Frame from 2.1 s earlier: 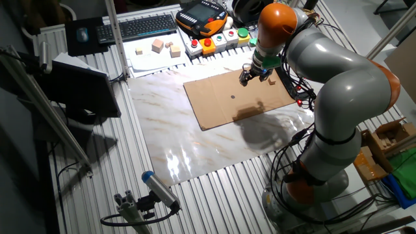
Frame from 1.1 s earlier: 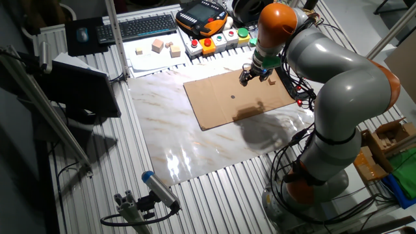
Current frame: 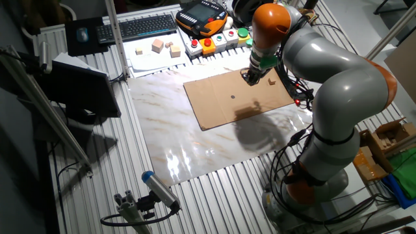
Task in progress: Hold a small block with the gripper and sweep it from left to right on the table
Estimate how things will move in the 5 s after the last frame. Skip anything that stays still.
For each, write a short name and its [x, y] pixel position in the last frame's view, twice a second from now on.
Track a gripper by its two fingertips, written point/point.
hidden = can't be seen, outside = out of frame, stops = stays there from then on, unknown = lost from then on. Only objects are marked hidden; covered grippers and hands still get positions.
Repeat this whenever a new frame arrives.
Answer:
gripper: [251, 84]/[252, 83] [252, 83]/[252, 83] [255, 85]/[255, 85] [257, 87]/[257, 87] [257, 88]/[257, 88] [262, 87]/[262, 87] [264, 87]/[264, 87] [264, 86]/[264, 86] [264, 86]/[264, 86] [265, 85]/[265, 85] [269, 81]/[269, 81]

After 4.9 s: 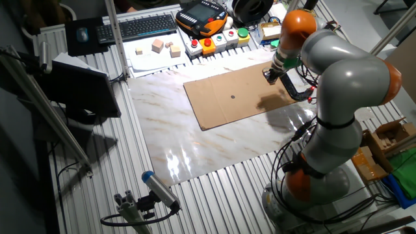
gripper: [268, 81]/[268, 81] [272, 79]/[272, 79] [275, 78]/[275, 78] [278, 76]/[278, 76] [278, 76]/[278, 76] [276, 77]/[276, 77] stops

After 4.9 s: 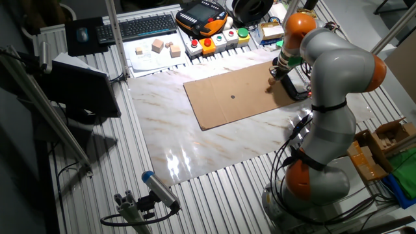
gripper: [275, 78]/[275, 78] [274, 78]/[274, 78] [271, 78]/[276, 77] [268, 79]/[279, 76] stops

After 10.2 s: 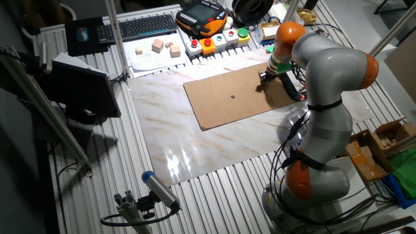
small wooden block: [264, 83] [263, 83] [262, 83] [261, 83] [260, 83] [258, 83] [257, 83] [256, 83] [255, 83] stops
gripper: [262, 82]/[267, 81] [261, 82]/[266, 81] [260, 82]/[265, 81] [259, 82]/[264, 81] [258, 82]/[263, 81] [257, 82]/[262, 81] [256, 82]/[261, 81] [255, 82]/[260, 81] [254, 82]/[259, 81] stops

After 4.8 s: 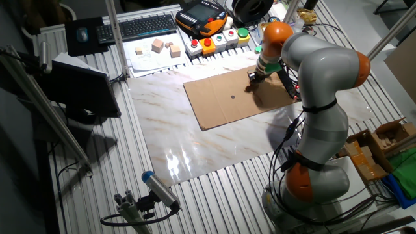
small wooden block: [253, 83] [252, 83] [251, 83] [250, 84] [248, 84] [246, 84] [244, 84] [243, 85] [242, 85] [240, 85] [238, 86]
gripper: [252, 82]/[257, 81] [251, 83]/[256, 81] [250, 83]/[255, 81] [249, 83]/[254, 81] [247, 83]/[252, 82] [245, 83]/[250, 82] [244, 83]/[249, 82] [242, 84]/[248, 83] [241, 84]/[246, 83] [240, 84]/[245, 83] [238, 85]/[243, 84]

